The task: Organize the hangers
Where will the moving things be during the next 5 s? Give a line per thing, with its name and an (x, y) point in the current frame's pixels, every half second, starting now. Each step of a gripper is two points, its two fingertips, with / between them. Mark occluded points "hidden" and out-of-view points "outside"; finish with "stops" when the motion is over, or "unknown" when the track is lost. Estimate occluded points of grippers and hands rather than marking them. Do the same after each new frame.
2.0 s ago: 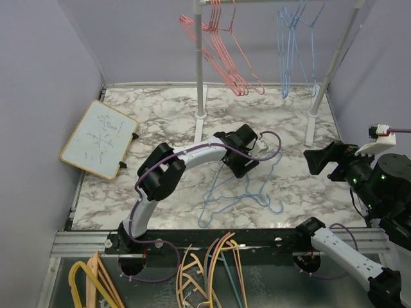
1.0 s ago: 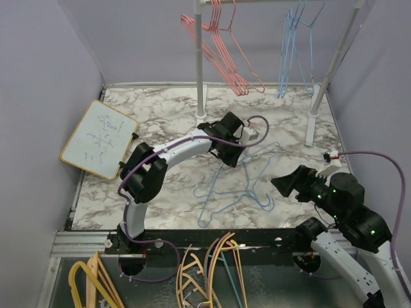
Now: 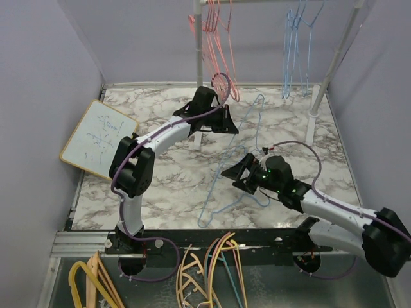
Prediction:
blue wire hanger: (246, 139) (245, 142) (241, 139) (241, 141) (245, 142) (250, 143) (254, 130) (251, 85) (257, 43) (264, 37) (277, 39)
robot's left gripper: (237, 132)/(238, 132) (235, 136)/(236, 136) (231, 134)/(231, 134) (229, 137)/(229, 137) (222, 144)/(222, 144) (210, 136)/(218, 139) (199, 147)/(209, 161) (178, 160)/(189, 175) (166, 159)/(180, 171) stops
robot's right gripper: (223, 173)/(233, 183) (220, 169)/(229, 179) (215, 165)/(223, 176) (213, 162)/(218, 167) (219, 154)/(219, 154) (229, 159)/(230, 159) (250, 152)/(251, 152) (260, 104)/(261, 104) (254, 70)/(255, 70) (254, 53)/(255, 53) (267, 61)/(267, 61)

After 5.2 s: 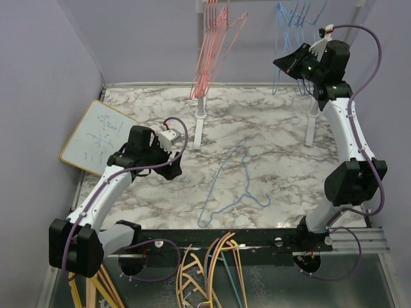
blue wire hanger: (283, 41) (288, 43) (293, 45) (297, 46) (299, 44) (296, 45) (293, 46) (293, 46) (296, 45) (297, 45) (292, 46)
blue wire hanger: (232, 189) (232, 189) (232, 189) (232, 189) (232, 189) (233, 190) (236, 178) (241, 158) (250, 139) (256, 130) (256, 130)
robot's left gripper: (168, 160)/(182, 172) (168, 162)/(182, 173) (183, 169)/(193, 183) (219, 170)/(228, 187) (227, 195)/(229, 214) (223, 200)/(224, 214) (230, 211)/(230, 212) (237, 167)/(238, 168) (249, 152)/(250, 152) (256, 142)/(256, 142) (258, 141)/(259, 142)
robot's right gripper: (275, 62)/(276, 63) (280, 59)/(292, 65) (294, 72)/(313, 75) (293, 130)/(314, 136) (296, 131)/(317, 139) (293, 134)/(314, 142) (292, 139)/(313, 147) (285, 144)/(305, 150) (265, 166)/(278, 171) (258, 164)/(269, 171) (246, 152)/(259, 158)

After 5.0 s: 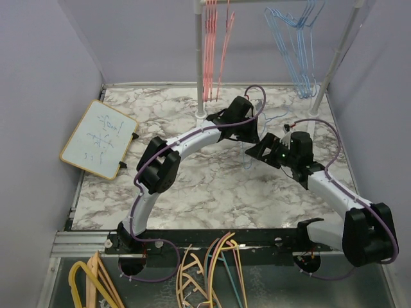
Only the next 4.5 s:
blue wire hanger: (256, 130) (258, 129) (260, 127) (264, 130) (258, 136) (247, 107) (252, 55) (267, 37) (272, 35) (274, 35)
robot's left gripper: (258, 141)/(259, 142) (259, 140)/(260, 140) (258, 140)/(260, 140) (240, 128)/(258, 139) (187, 158)/(199, 177) (146, 149)/(167, 160) (143, 153)/(163, 160) (145, 154)/(164, 160) (144, 152)/(164, 158) (138, 152)/(159, 157)
robot's right gripper: (246, 152)/(260, 158) (244, 152)/(250, 155) (245, 153)/(246, 153) (256, 163)/(256, 163) (260, 171)/(261, 171) (244, 145)/(245, 145) (256, 90)/(257, 90) (264, 70)/(265, 70) (272, 72)/(274, 72) (270, 74)/(271, 74)

